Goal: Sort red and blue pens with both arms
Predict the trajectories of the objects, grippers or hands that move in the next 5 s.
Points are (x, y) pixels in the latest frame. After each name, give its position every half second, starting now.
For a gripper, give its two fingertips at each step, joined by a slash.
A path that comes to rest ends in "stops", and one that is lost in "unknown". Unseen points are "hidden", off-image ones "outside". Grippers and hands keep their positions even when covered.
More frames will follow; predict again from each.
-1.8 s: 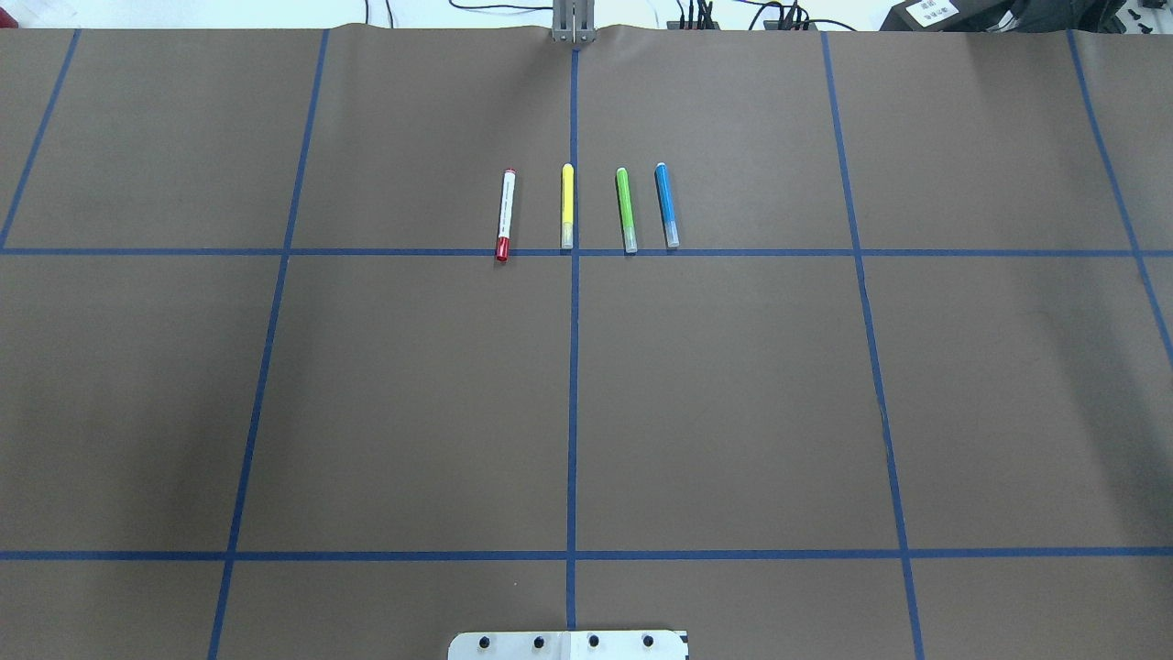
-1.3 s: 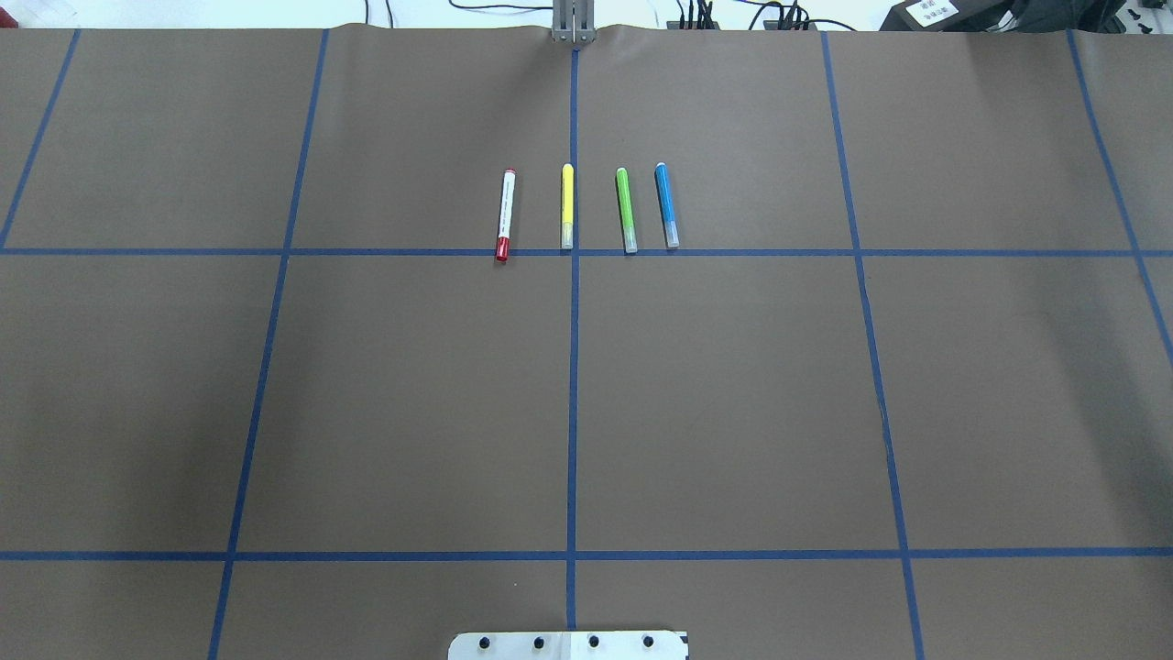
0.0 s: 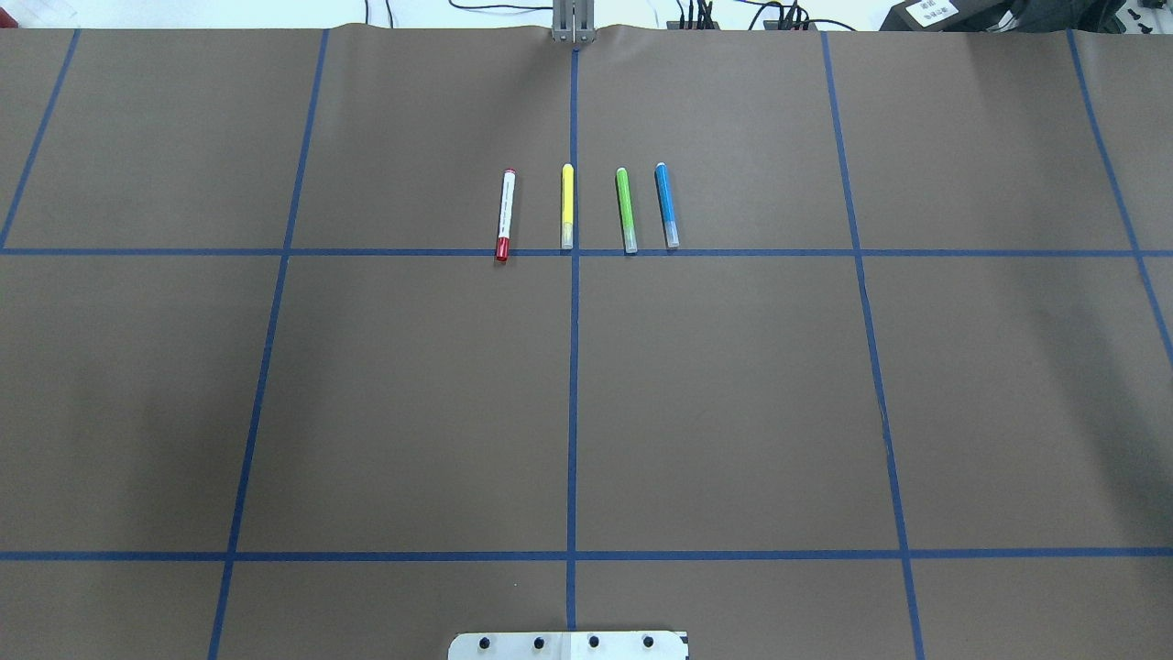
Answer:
robot's left gripper: outside outside/(8, 139) (135, 82)/(199, 104) (335, 118)/(399, 134) (458, 188)/(521, 201) (472, 225)/(528, 236) (480, 232)/(521, 239) (486, 228)/(522, 233) (491, 229)/(520, 232) stops
robot's right gripper: outside (1164, 211)/outside (1105, 221)/outside (1083, 218)/(1152, 217) (1067, 225)/(1135, 223) (1051, 212)/(1119, 210) (1013, 195)/(1082, 196) (1004, 197)/(1073, 200) stops

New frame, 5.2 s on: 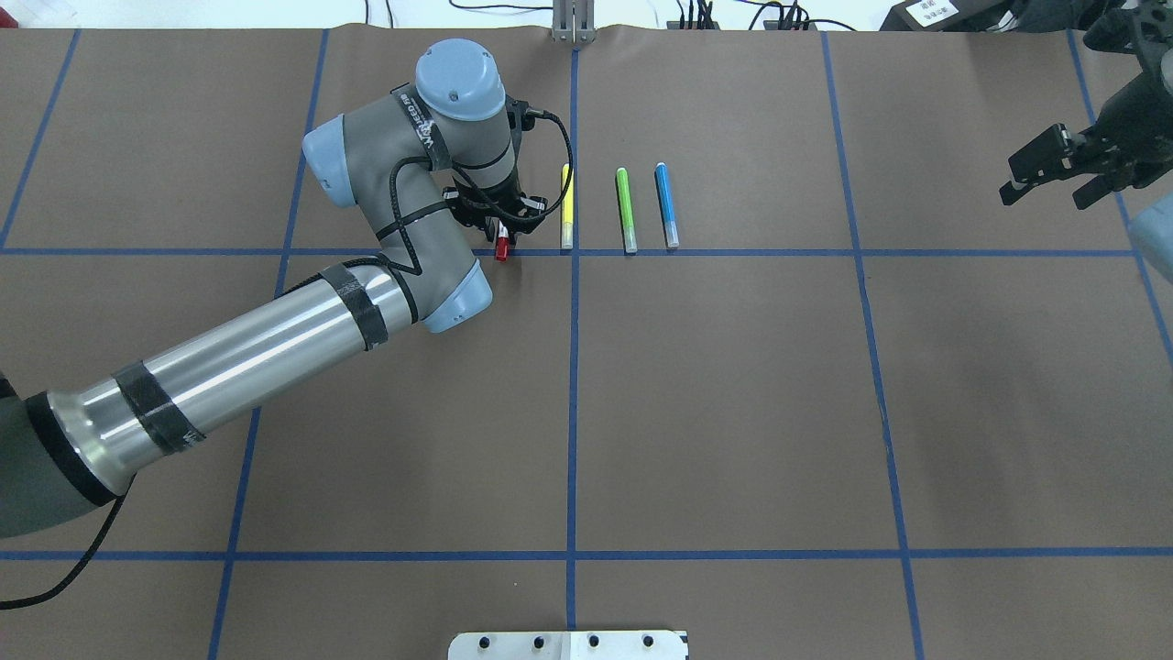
white marker with red cap: (506, 214) (490, 181) (451, 148) (366, 117) (283, 88) (215, 90) (175, 92) stops
robot's left gripper: (492, 236)/(518, 240) (500, 224)/(510, 225) (453, 171)/(464, 171) (384, 131)/(395, 131) (271, 117)/(282, 116) (176, 121)/(187, 120) stops
robot's right gripper: (1004, 200)/(1073, 203) (1003, 199)/(1072, 202) (940, 171)/(1009, 173) (785, 163)/(855, 161) (690, 166)/(755, 165) (657, 187)/(718, 187) (647, 214)/(701, 213) (645, 226)/(692, 225) (653, 228)/(691, 226) (659, 229)/(688, 228) (667, 228)/(678, 227)

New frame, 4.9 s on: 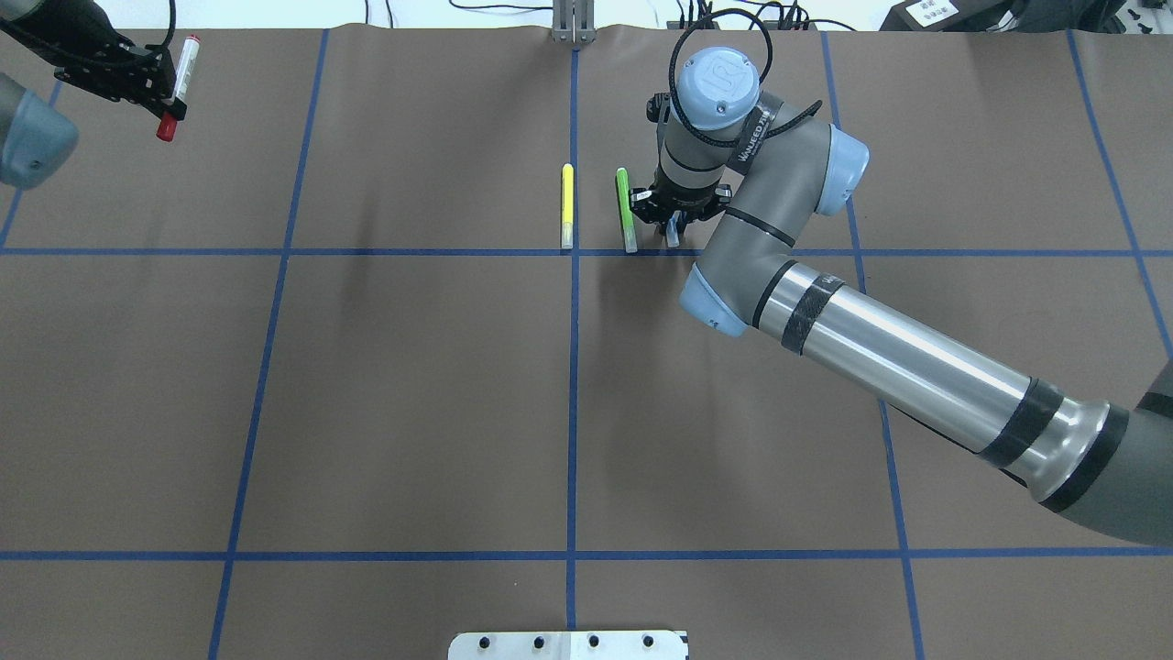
white marker with red cap: (180, 90) (173, 85) (110, 67) hidden hidden hidden hidden hidden hidden hidden hidden
blue pen: (671, 205) (683, 158) (741, 127) (849, 105) (987, 84) (1126, 98) hidden hidden hidden hidden hidden
robot's left gripper: (174, 118)/(185, 117) (174, 117)/(184, 116) (119, 98)/(130, 97) outside/(9, 70) outside outside outside outside outside outside outside
robot's right gripper: (665, 228)/(681, 228) (663, 196)/(675, 196) (720, 147)/(732, 148) (846, 132)/(860, 129) (1004, 103)/(1018, 96) (1145, 120)/(1159, 112) outside outside outside outside outside

